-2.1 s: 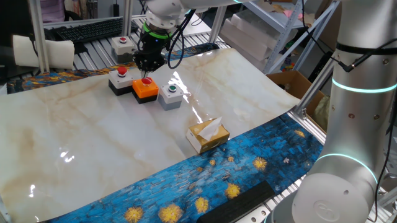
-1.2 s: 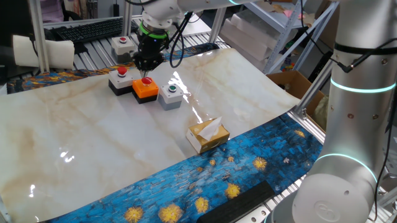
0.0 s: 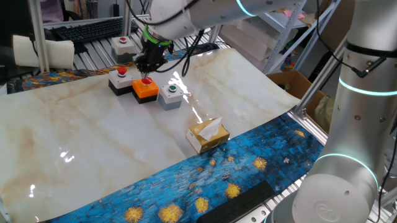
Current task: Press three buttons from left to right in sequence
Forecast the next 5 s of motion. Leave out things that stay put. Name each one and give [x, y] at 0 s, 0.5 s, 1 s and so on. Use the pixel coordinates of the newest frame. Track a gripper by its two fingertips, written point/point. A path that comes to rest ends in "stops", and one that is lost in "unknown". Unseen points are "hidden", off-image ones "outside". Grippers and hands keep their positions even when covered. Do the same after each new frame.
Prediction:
gripper: [143, 77]/[143, 77] [142, 76]/[142, 76] [142, 76]/[142, 76] [142, 76]/[142, 76] [143, 76]/[143, 76] [142, 76]/[142, 76] [139, 73]/[139, 73] [130, 66]/[130, 66] [128, 64]/[128, 64] [126, 62]/[126, 62] [124, 64]/[124, 64]

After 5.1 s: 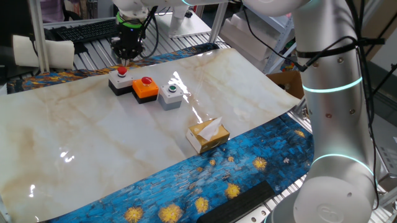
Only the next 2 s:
gripper: [124, 64]/[124, 64] [122, 67]/[122, 67] [121, 70]/[121, 70] [123, 66]/[123, 66] [137, 64]/[137, 64]

